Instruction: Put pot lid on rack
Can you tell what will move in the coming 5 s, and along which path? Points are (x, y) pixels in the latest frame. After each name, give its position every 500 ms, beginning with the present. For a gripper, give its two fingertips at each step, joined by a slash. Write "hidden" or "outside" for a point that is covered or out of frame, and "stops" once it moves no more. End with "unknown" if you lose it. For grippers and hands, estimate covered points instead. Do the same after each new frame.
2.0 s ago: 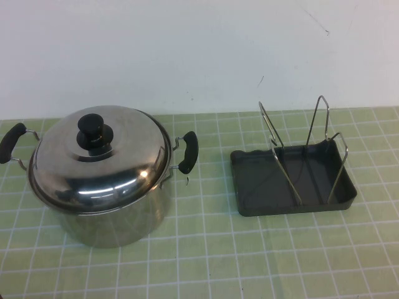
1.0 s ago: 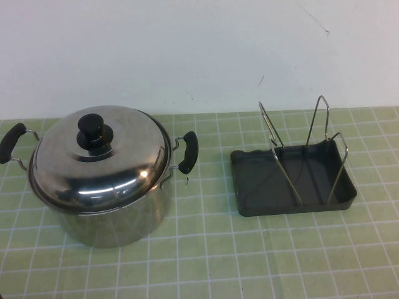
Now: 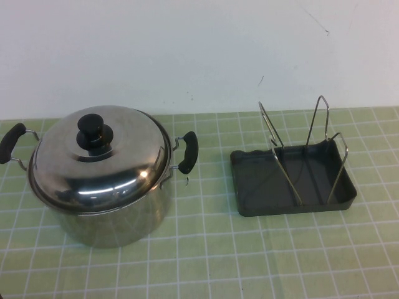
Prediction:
steel pot lid with black knob: (100, 158) (100, 158) (100, 158) (100, 158) (100, 158) (100, 158) (100, 158) (99, 158) (109, 105) (177, 67) (224, 68)
robot's left gripper: outside outside outside outside outside outside (68, 101)/(109, 109) (92, 118)/(111, 122) (60, 35)/(83, 39) outside/(169, 4) outside

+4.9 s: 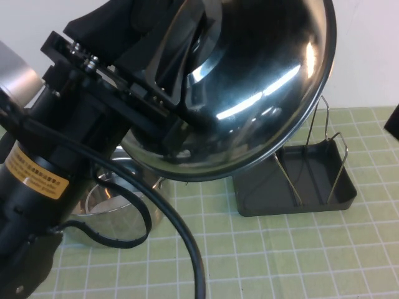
steel pot lid with black knob: (223, 67) (229, 73) (247, 73) (283, 71) (316, 77) (304, 112) (314, 125) (299, 103) (299, 119) (299, 131) (296, 131)
robot's left gripper: outside outside outside/(215, 10) outside/(235, 22) outside/(159, 14) (127, 139)/(128, 139) (127, 142)/(128, 143) (127, 143)/(128, 143) (127, 143)/(128, 143) (121, 161)/(121, 161) (8, 183)/(8, 183)
robot's right gripper: outside (313, 75)/(331, 81) (290, 30)/(292, 31) (287, 31)/(290, 28) (314, 44)/(322, 42) (279, 114)/(286, 111) (286, 120)/(293, 118) (276, 98)/(282, 96) (263, 124)/(270, 122) (276, 102)/(312, 91) (375, 52)/(380, 46)

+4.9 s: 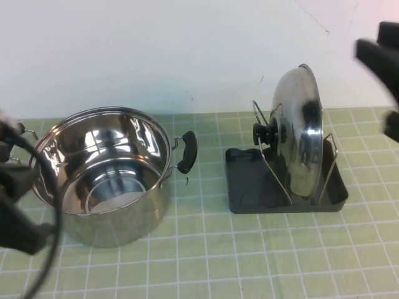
robot's left gripper: (36, 174)/(36, 174) outside outside outside outside outside outside outside stops
robot's right gripper: (365, 43)/(386, 29) (337, 225)/(337, 224) outside outside outside outside stops

